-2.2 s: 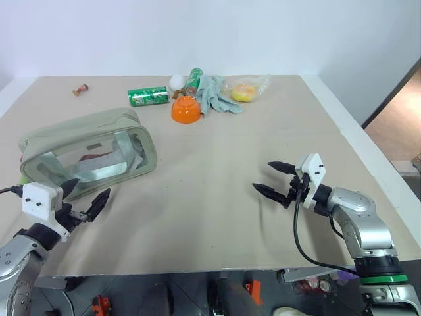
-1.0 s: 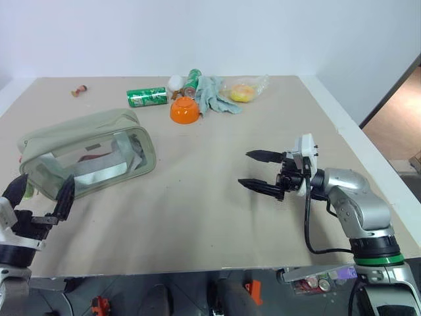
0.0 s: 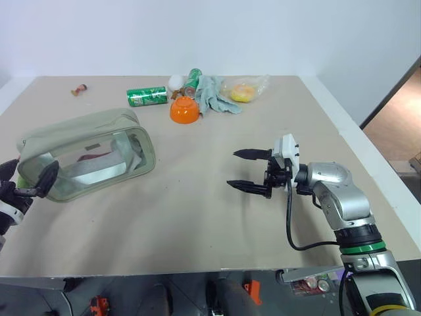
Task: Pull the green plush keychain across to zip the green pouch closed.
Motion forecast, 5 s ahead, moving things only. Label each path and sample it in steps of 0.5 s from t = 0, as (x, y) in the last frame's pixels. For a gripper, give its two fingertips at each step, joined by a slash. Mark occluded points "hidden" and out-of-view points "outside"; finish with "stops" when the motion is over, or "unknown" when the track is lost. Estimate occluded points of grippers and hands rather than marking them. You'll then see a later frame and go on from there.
green pouch with clear window: (87, 154) (89, 154) (115, 150) (166, 152) (187, 156) (186, 160) stops
green plush keychain: (25, 182) (30, 183) (59, 180) (104, 175) (121, 175) (119, 177) (118, 179) (118, 178) (118, 176) (119, 174) (119, 157)
left gripper: (19, 159)/(58, 161) (35, 159)/(50, 161) (73, 155)/(78, 157) (121, 152)/(127, 155) (138, 153)/(146, 159) (134, 155)/(144, 166) (124, 151)/(138, 165) (103, 138)/(125, 154) (79, 145)/(105, 154) (95, 164)/(117, 172) (108, 152)/(125, 159)
right gripper: (233, 153)/(226, 182) (235, 155)/(228, 182) (237, 154)/(229, 181) (241, 153)/(232, 180) (247, 151)/(237, 179) (255, 150)/(245, 177) (250, 148)/(241, 173) (229, 143)/(221, 163) (224, 147)/(221, 154) stops

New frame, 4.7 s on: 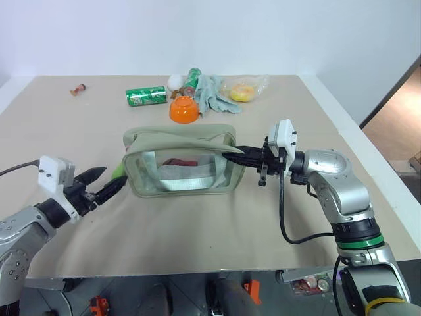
green pouch with clear window: (184, 161) (185, 160) (186, 160) (187, 160) (189, 159) (191, 163) (189, 163) (189, 163) (189, 163) (190, 164) (192, 164)
green plush keychain: (119, 173) (119, 146) (119, 118) (144, 109) (178, 106) (176, 129) (169, 123) hidden hidden hidden hidden
left gripper: (107, 167)/(128, 176) (109, 142)/(123, 148) (112, 116)/(118, 120) (136, 105)/(140, 109) (168, 101)/(172, 105) (168, 122)/(172, 129) (144, 106)/(164, 140) (135, 132)/(156, 160) (132, 145)/(156, 167) (144, 150)/(154, 159) (150, 154)/(155, 158)

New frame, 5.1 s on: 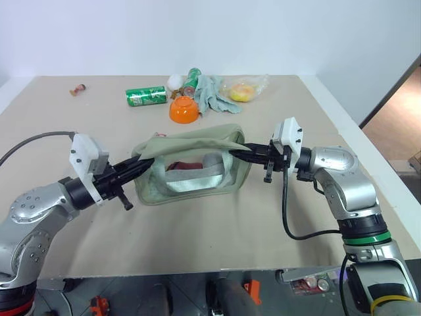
green pouch with clear window: (193, 165) (198, 165) (205, 169) (209, 171) (212, 174) (209, 175) (206, 175) (205, 174) (204, 173) (203, 171) (202, 167)
left gripper: (150, 155)/(155, 159) (154, 160)/(160, 164) (159, 158)/(164, 162) (164, 160)/(170, 164) (167, 162)/(172, 166) (163, 159)/(169, 163) (160, 156)/(166, 160) (159, 155)/(164, 158) (158, 153)/(163, 157) (157, 151)/(162, 155) (156, 147)/(161, 151)
right gripper: (232, 145)/(228, 151) (238, 138)/(234, 145) (250, 127)/(244, 138) (262, 95)/(251, 112) (228, 103)/(218, 123) (209, 117)/(207, 137) (192, 130)/(196, 149) (193, 128)/(195, 143) (194, 127)/(193, 136) (199, 115)/(197, 121) (211, 93)/(209, 98)

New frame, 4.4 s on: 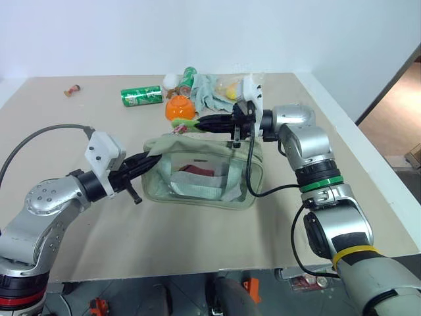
green pouch with clear window: (203, 171) (202, 168) (201, 165) (199, 163) (203, 169) (206, 176) (207, 176) (207, 175) (207, 174) (203, 168) (201, 163)
green plush keychain: (188, 125) (190, 124) (192, 122) (179, 123) (177, 134) (174, 144) (176, 141) (178, 133) (180, 124) (185, 100) (193, 84)
left gripper: (157, 151)/(162, 155) (156, 148)/(161, 152) (155, 145)/(160, 148) (154, 142)/(159, 145) (157, 151)/(162, 155) (160, 161)/(165, 165) (161, 159)/(166, 163) (161, 156)/(166, 160) (161, 153)/(166, 157) (158, 149)/(163, 152) (156, 145)/(161, 149)
right gripper: (196, 120)/(194, 126) (209, 97)/(207, 102) (221, 75)/(219, 79) (233, 55)/(231, 59) (213, 88)/(215, 100) (193, 121)/(199, 140) (190, 129)/(194, 146) (188, 127)/(190, 138) (187, 126)/(185, 131) (196, 99)/(193, 104) (206, 82)/(204, 88)

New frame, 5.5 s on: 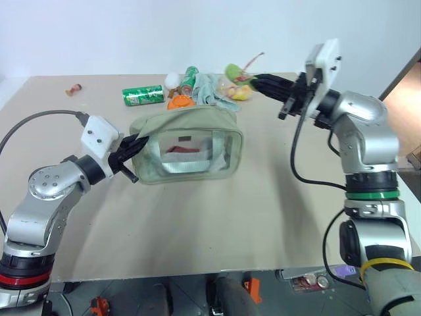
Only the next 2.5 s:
green pouch with clear window: (187, 145) (192, 145) stops
green plush keychain: (240, 76) (275, 112) (283, 133) (271, 143) (258, 154) (249, 162)
left gripper: (144, 133)/(149, 136) (149, 132)/(154, 135) (151, 133)/(156, 137) (143, 128)/(154, 136) (135, 123)/(152, 135) (112, 116)/(141, 134)
right gripper: (253, 76)/(250, 82) (284, 111)/(281, 115) (291, 135)/(289, 139) (290, 136)/(280, 145) (288, 137)/(271, 152) (293, 145)/(271, 163)

